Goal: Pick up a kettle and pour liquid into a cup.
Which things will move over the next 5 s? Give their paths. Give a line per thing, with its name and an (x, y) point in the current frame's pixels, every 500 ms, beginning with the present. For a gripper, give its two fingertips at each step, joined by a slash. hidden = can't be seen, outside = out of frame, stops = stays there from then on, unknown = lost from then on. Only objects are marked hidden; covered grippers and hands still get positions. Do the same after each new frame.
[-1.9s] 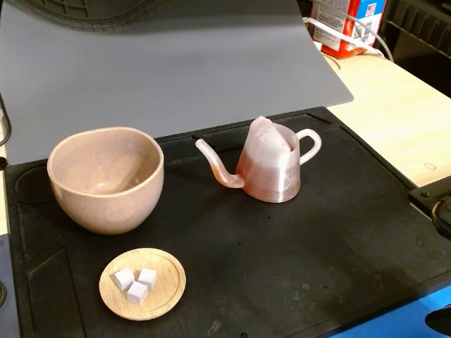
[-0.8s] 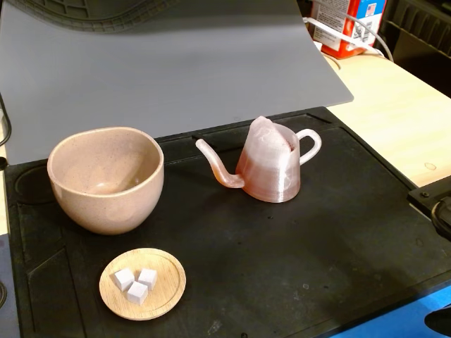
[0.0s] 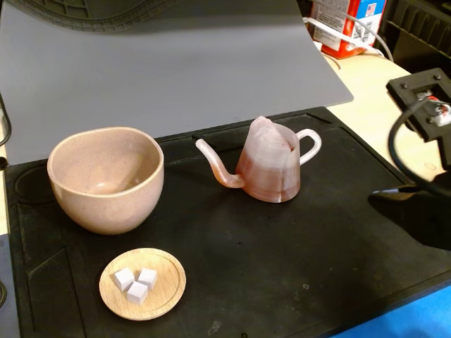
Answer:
translucent pink kettle: (266, 163) (266, 163) (266, 163) (266, 163) (266, 163) (255, 145) (244, 126) (233, 108) (224, 89) (222, 79) (222, 88)
gripper: (382, 196)/(382, 196) (332, 152)/(320, 155) (313, 140)/(295, 149) (302, 131)/(284, 139) (303, 133)/(285, 143) (306, 133)/(304, 134) (303, 99)/(301, 100) (280, 77)/(278, 78) (275, 58)/(273, 59) (266, 33)/(264, 34) (265, 31)/(263, 33)

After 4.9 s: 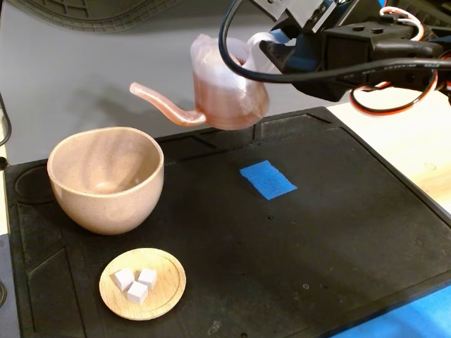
translucent pink kettle: (223, 84) (218, 101) (221, 99) (223, 98) (222, 97) (230, 75) (241, 109) (252, 151) (262, 154) stops
gripper: (265, 32)/(263, 33) (248, 33)/(246, 35) (246, 24)/(245, 26) (246, 24)/(245, 26) (246, 24)/(245, 26) (255, 25)/(253, 27) (297, 70)/(295, 71) (291, 119)/(290, 120) (306, 118)/(305, 119) stops

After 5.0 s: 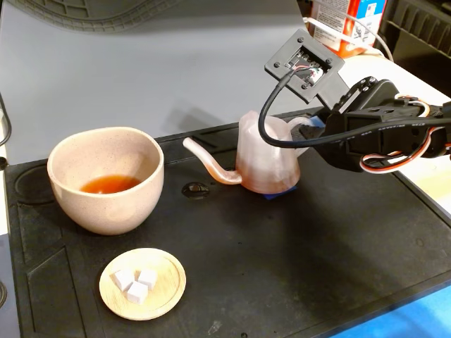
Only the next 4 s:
gripper: (305, 117)/(304, 118) (305, 122)/(291, 134) (299, 125)/(285, 137) (314, 151)/(300, 164) (359, 119)/(357, 120) (389, 92)/(389, 92) (403, 172)/(403, 172) outside outside

